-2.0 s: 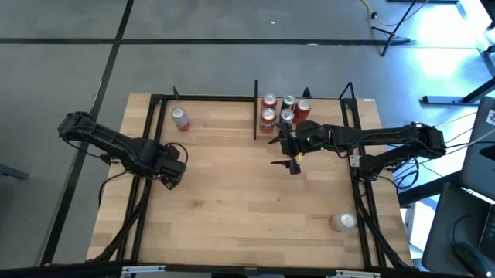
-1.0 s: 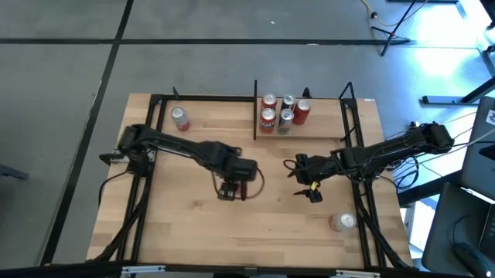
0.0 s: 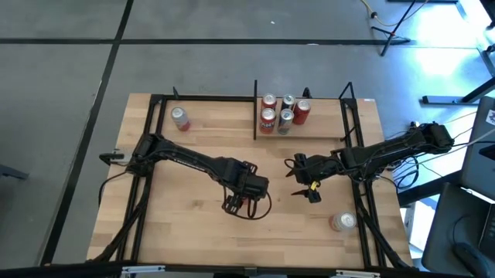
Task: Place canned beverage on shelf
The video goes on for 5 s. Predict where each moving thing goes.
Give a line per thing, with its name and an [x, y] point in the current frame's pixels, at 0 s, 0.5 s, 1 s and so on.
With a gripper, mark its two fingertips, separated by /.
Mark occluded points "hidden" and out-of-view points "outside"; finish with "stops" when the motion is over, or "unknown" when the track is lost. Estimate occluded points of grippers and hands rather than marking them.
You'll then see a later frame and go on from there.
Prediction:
red soda can: [244, 192] hidden hidden [244, 192] [244, 192] [244, 192] [244, 192] [242, 192] [243, 192] [252, 184] [270, 162]
robot's left gripper: [248, 184]/[241, 199] [249, 180]/[243, 196] [234, 174]/[232, 191] [227, 174]/[227, 191] stops
robot's right gripper: [291, 194]/[286, 178] [288, 194]/[284, 177] [284, 195]/[279, 178] [269, 189]/[266, 172] [255, 188]/[254, 170] [248, 190]/[247, 172] [243, 196]/[241, 178] [241, 199]/[238, 182] [241, 197]/[239, 183] [250, 188]/[249, 175] [271, 171]/[273, 158]

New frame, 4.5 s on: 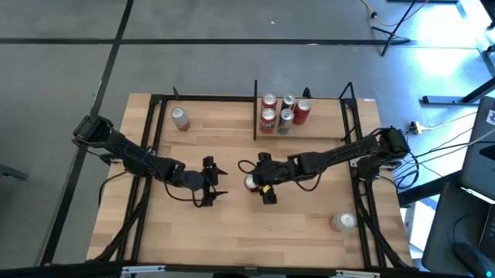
red soda can: [252, 184] [270, 162] [288, 141] [302, 123] stops
robot's right gripper: [250, 188]/[249, 175] [271, 171]/[273, 158] [296, 135]/[303, 124] [297, 125]/[305, 116] [297, 120]/[305, 113] [297, 120]/[306, 113] [295, 122]/[306, 112] [306, 145]/[315, 133] [327, 185]/[340, 177] [337, 209]/[354, 204] [337, 225]/[354, 219]

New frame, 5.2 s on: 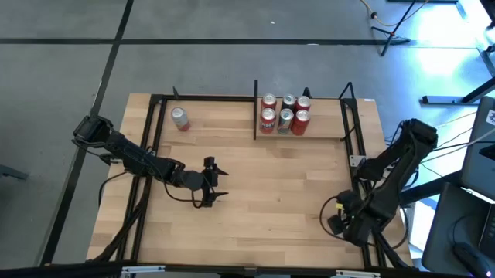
robot's left gripper: [229, 175]/[228, 192] [229, 175]/[228, 191] [229, 177]/[228, 193] [229, 176]/[228, 193] [229, 175]/[229, 191] [230, 173]/[229, 190] [230, 173]/[229, 190] [224, 154]/[228, 170] [185, 113]/[198, 123] [170, 107]/[184, 112] [171, 110]/[185, 115]
robot's right gripper: [336, 225]/[352, 218] [334, 214]/[344, 205] [323, 160]/[331, 149] [323, 128]/[330, 117] [318, 118]/[324, 108] [314, 116]/[320, 105] [316, 115]/[324, 100] [305, 122]/[314, 106] [286, 159]/[288, 140] [284, 169]/[285, 149] [282, 168]/[283, 148]

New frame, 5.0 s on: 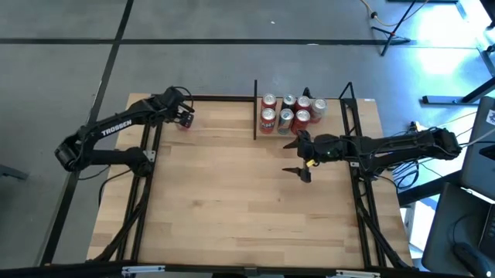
silver and pink can: [180, 119] [198, 135] [216, 151] [242, 171] [246, 176] [247, 181] stops
robot's left gripper: [171, 110]/[185, 115] [182, 117]/[191, 121] [210, 140]/[217, 148] [236, 162]/[240, 171] [243, 168]/[246, 178] [246, 170]/[249, 183] [244, 164]/[247, 180] [227, 149]/[232, 163] [237, 156]/[242, 170] [240, 160]/[244, 174] [241, 160]/[245, 174]
robot's right gripper: [282, 168]/[283, 148] [279, 170]/[280, 151] [278, 178]/[279, 159] [278, 177]/[279, 158] [279, 178]/[280, 158] [280, 178]/[281, 159] [280, 178]/[281, 159] [267, 204]/[264, 183] [261, 206]/[257, 186] [259, 208]/[255, 187] [257, 211]/[251, 191]

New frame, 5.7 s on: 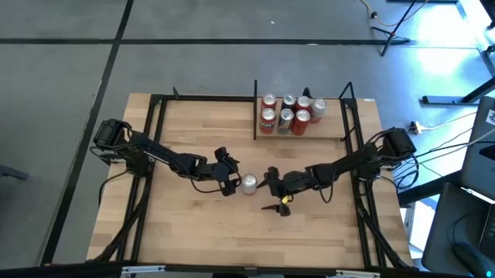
silver and pink can: [249, 184] [250, 182] [251, 181] [251, 181] [251, 181] [251, 181] [258, 177] [283, 162] [314, 141] [319, 128] [317, 124]
robot's left gripper: [240, 165]/[243, 179] [240, 167]/[243, 181] [240, 170]/[243, 184] [231, 167]/[234, 182] [225, 169]/[228, 183] stops
robot's right gripper: [260, 206]/[256, 186] [258, 197]/[258, 177] [259, 194]/[259, 174] [259, 193]/[259, 173] [253, 190]/[253, 169] [249, 190]/[248, 170] [251, 185]/[251, 171] [277, 170]/[279, 157] [309, 144]/[317, 134] [315, 130]/[324, 122] [313, 123]/[322, 116]

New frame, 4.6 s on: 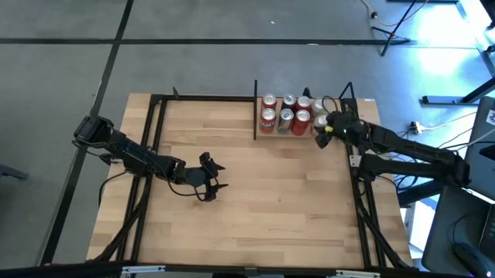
robot's left gripper: [226, 169]/[228, 184] [226, 169]/[228, 184] [226, 169]/[228, 184] [232, 166]/[234, 181] [236, 166]/[236, 171] [216, 156]/[216, 156] [204, 155]/[204, 156] [202, 155]/[202, 156] [202, 151]/[202, 151] stops
robot's right gripper: [316, 127]/[325, 119] [312, 122]/[321, 115] [311, 124]/[323, 113] [301, 132]/[305, 124] [295, 148]/[295, 147] [305, 151]/[305, 151] [310, 150]/[310, 150] stops

